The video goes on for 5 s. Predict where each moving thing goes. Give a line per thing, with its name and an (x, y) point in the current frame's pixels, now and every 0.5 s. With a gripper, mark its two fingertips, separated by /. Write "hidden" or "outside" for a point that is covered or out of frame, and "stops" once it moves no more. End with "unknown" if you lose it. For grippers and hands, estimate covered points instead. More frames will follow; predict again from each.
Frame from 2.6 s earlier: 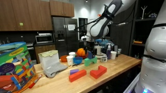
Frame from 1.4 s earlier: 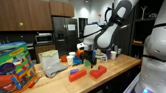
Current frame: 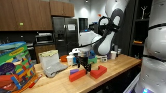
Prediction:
red rectangular foam block: (78, 75) (78, 75) (78, 75) (78, 75) (77, 75) (77, 74) (76, 72) (76, 70) (77, 65) (81, 58) (85, 54)
gripper: (79, 68)/(86, 73) (79, 67)/(85, 73) (79, 67)/(85, 73) (79, 69)/(85, 74) (81, 71)/(84, 75) (81, 72)/(84, 74) (81, 72)/(83, 75) (81, 69)/(83, 72) (82, 63)/(84, 66) (86, 56)/(88, 59) (90, 53)/(92, 55)

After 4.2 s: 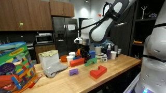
red rectangular foam block: (78, 62) (83, 56) (87, 52) (90, 50) (92, 48) (92, 49) (91, 49) stops
gripper: (83, 60)/(85, 63) (87, 55)/(90, 57) (91, 52)/(93, 53) (94, 49)/(96, 51) (95, 48)/(97, 50) (95, 48)/(98, 50) (94, 49)/(96, 50) stops

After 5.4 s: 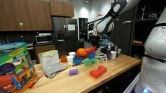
gripper: (94, 49)/(96, 50) (93, 48)/(97, 51) (93, 47)/(98, 51) (92, 47)/(97, 51) (90, 47)/(96, 51) (88, 48)/(94, 52) (87, 49)/(94, 53) (87, 49)/(94, 53) (84, 48)/(92, 52) (80, 55)/(89, 60) (79, 65)/(88, 71)

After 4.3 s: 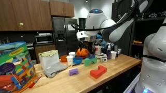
gripper: (81, 51)/(89, 56) (79, 63)/(88, 68) (77, 66)/(84, 73) (74, 64)/(79, 71) (74, 66)/(80, 73) (74, 72)/(79, 79) (72, 68)/(75, 75) (75, 62)/(77, 68) (76, 63)/(78, 69) (75, 67)/(78, 73) (76, 68)/(78, 74)

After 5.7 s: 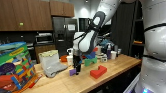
purple arch foam block: (74, 72) (74, 72) (74, 73) (74, 73) (73, 73) (72, 71) (76, 64) (79, 56) (84, 50) (91, 46) (94, 44)
gripper: (75, 69)/(77, 75) (74, 68)/(76, 74) (74, 69)/(76, 74) (74, 71)/(75, 74) (74, 71)/(75, 73) (72, 70)/(73, 72) (69, 63)/(70, 66) (75, 54)/(76, 56) (85, 48)/(86, 50) (92, 44)/(94, 46) (95, 42)/(97, 44)

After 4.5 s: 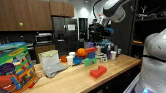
purple arch foam block: (92, 45) (95, 44) (97, 41) (95, 39) (94, 40) (92, 42) (91, 43) (92, 43) (92, 45) stops
gripper: (92, 44)/(94, 46) (95, 42)/(97, 44) (97, 40)/(100, 41) (95, 38)/(98, 39) (92, 39)/(95, 40) (91, 41)/(94, 42) (90, 42)/(93, 43) (91, 42)/(94, 43) (92, 44)/(94, 44) (92, 45)/(94, 46) (92, 46)/(94, 46)

